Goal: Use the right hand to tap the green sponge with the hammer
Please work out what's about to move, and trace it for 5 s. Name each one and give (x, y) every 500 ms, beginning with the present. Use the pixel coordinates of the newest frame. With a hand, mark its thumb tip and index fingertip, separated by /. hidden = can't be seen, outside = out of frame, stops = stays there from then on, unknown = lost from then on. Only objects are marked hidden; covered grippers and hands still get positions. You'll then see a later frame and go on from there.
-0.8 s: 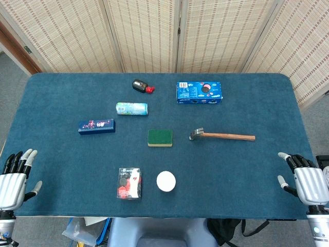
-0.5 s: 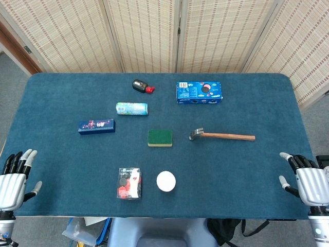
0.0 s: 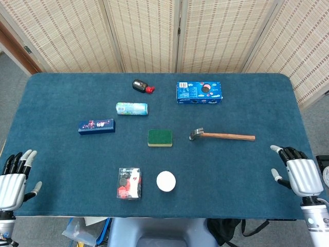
claw hammer with wooden handle: (220, 135) (220, 135) (220, 135) (220, 135) (220, 135) (220, 135) (220, 135) (221, 134) (223, 132) (230, 129) (223, 127)
left robot hand: (41, 182)/(36, 151) (41, 183)/(35, 152) (39, 185)/(34, 154) (39, 187)/(34, 156) (39, 188)/(34, 157) (39, 188)/(33, 157) stops
right robot hand: (273, 169)/(271, 147) (247, 155)/(242, 134) (225, 142)/(218, 123) (215, 140)/(209, 126) (209, 139)/(203, 128) (208, 139)/(203, 129) (207, 138)/(203, 129) (209, 137)/(205, 130) (212, 134)/(208, 128) (215, 131)/(211, 124) (207, 129)/(203, 123)

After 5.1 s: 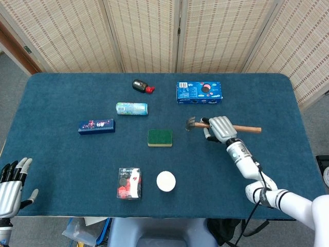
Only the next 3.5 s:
claw hammer with wooden handle: (221, 127) (200, 128) (198, 128) (197, 129) (197, 131) (214, 125) (220, 129) (216, 139)
right robot hand: (205, 129)/(201, 122) (185, 131)/(180, 125) (183, 131)/(178, 125) (182, 132)/(177, 125) (182, 134)/(177, 128) (198, 126)/(195, 119) (208, 127)/(204, 117) (211, 130)/(210, 104)

